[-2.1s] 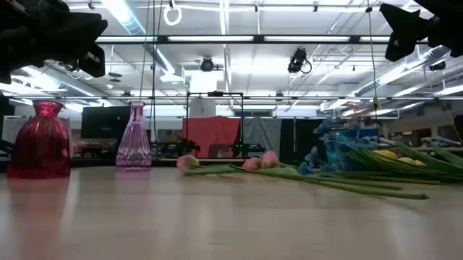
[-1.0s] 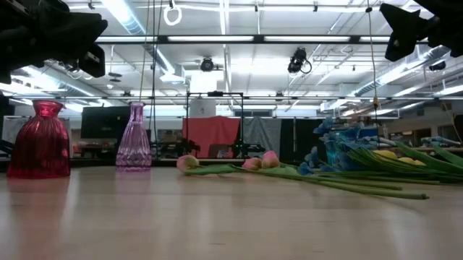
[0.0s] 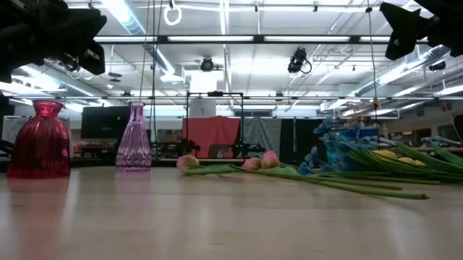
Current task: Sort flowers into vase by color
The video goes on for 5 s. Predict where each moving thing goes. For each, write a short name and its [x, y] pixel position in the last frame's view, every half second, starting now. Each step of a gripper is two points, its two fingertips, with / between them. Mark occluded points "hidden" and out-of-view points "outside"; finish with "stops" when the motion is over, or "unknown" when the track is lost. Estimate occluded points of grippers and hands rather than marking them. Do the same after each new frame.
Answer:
pink tulip: [269, 173] [269, 173] [269, 173] [269, 173] [269, 173] [269, 173] [269, 173] [269, 173] [269, 173] [269, 173] [265, 158]
robot's left gripper: [105, 18]/[99, 13] [103, 7]/[97, 2] outside outside outside [114, 10]/[111, 4] [115, 12]/[112, 7] [113, 10]/[109, 4] [118, 25]/[114, 20] stops
robot's right gripper: outside/[380, 7] outside outside outside/[376, 8] [377, 2]/[374, 19] [319, 25]/[321, 38] [272, 70]/[277, 83] [232, 92]/[242, 105] [222, 133]/[233, 139] [242, 169]/[248, 168] [254, 184]/[257, 183]

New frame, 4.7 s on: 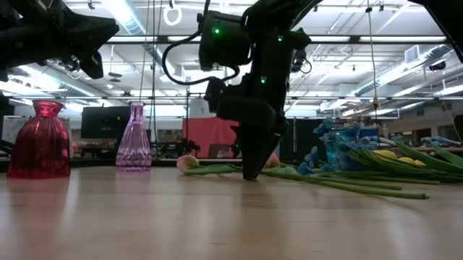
pink tulip: [269, 173] [263, 149] [259, 105] [274, 60] [303, 58] [316, 62] [323, 69] [324, 79] [322, 88] [321, 92] [320, 92]
robot's right gripper: [250, 181]/[254, 179] [257, 183]/[257, 183] [245, 83]/[246, 83] [264, 60]/[265, 60] [304, 59]/[305, 59] [312, 65]/[313, 65] [322, 76]/[322, 76] [326, 92]/[331, 92] [321, 100]/[333, 99] [326, 98]/[340, 99] [314, 102]/[325, 107]

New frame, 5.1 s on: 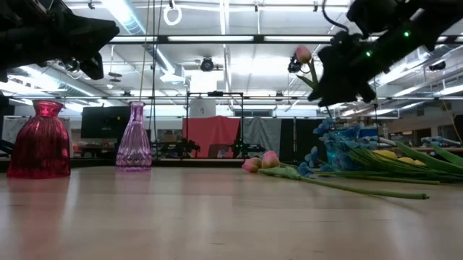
pink tulip: [298, 169] [298, 169] [298, 169] [296, 168] [281, 128] [269, 50] [315, 47] [329, 51] [334, 59] [330, 73] [325, 87]
robot's right gripper: [306, 100]/[317, 105] [283, 117]/[293, 120] [295, 163]/[301, 160] [303, 178]/[304, 177] [270, 130]/[270, 130] [262, 43]/[262, 44] [318, 45]/[318, 45] [331, 53]/[332, 53] [332, 54]/[332, 54] [326, 70]/[326, 70] [323, 92]/[324, 92]

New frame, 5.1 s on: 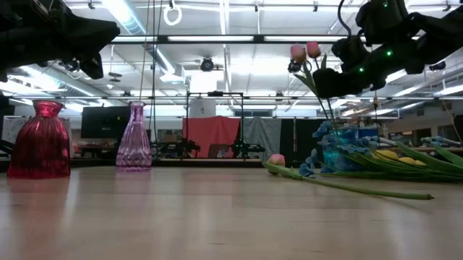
pink tulip: [333, 182] [333, 182] [333, 182] [333, 182] [333, 182] [332, 181] [330, 179] [309, 141] [308, 48] [341, 42] [345, 42]
robot's left gripper: [119, 30]/[116, 26] [119, 31]/[116, 26] [120, 31]/[116, 27] [120, 30]/[116, 26] [120, 29]/[117, 24] [116, 24]/[113, 19] stops
robot's right gripper: [323, 95]/[325, 94] [319, 93]/[328, 92] [324, 85]/[333, 85] [293, 95]/[299, 104] [298, 150]/[308, 153] [304, 179]/[311, 178] [307, 183]/[312, 182] [295, 151]/[296, 151] [309, 27]/[309, 27] [341, 52]/[341, 52] [345, 60]/[345, 60]

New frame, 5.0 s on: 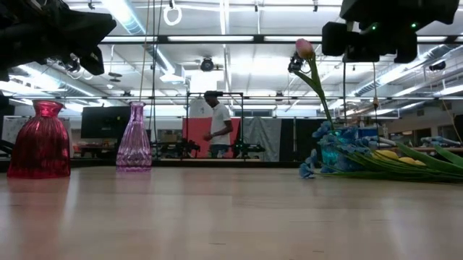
pink tulip: [345, 42] [333, 38] [324, 42] [331, 54] [333, 62] [329, 65] [326, 70] [323, 77] [323, 82] [323, 88] [323, 92]
robot's right gripper: [345, 60]/[345, 60] [332, 45]/[332, 45] [319, 34]/[319, 34] [327, 53]/[327, 53] [331, 64]/[331, 64] [326, 65]/[326, 65] [325, 75]/[325, 75] [323, 83]/[323, 83] [328, 97]/[328, 97] [332, 109]/[332, 109] [328, 112]/[333, 111]

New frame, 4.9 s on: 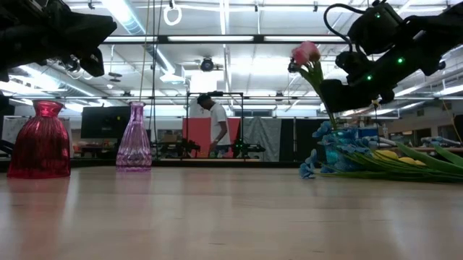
yellow tulip: [428, 161] [428, 161] [428, 161] [428, 161] [428, 161] [428, 161] [423, 153] [417, 146] [371, 110] [244, 58] [176, 37]
blue flowers with green stems: [365, 158] [365, 158] [365, 158] [365, 158] [365, 158] [365, 158] [360, 159] [355, 159] stops
robot's left gripper: [116, 25]/[112, 20] [116, 26]/[112, 21] [116, 26]/[112, 21] [116, 27]/[113, 22] [116, 27]/[113, 22] [116, 26]/[112, 21] [116, 26]/[112, 21] [116, 24]/[112, 19] [118, 26]/[115, 22] [118, 26]/[115, 22] [121, 33]/[118, 29]
robot's right gripper: [329, 112]/[332, 111] [323, 112]/[332, 112] [321, 113]/[329, 113] [322, 104]/[329, 106] [355, 101]/[362, 109] outside outside outside [415, 119]/[416, 119] [232, 75]/[232, 76] [158, 41]/[158, 42]

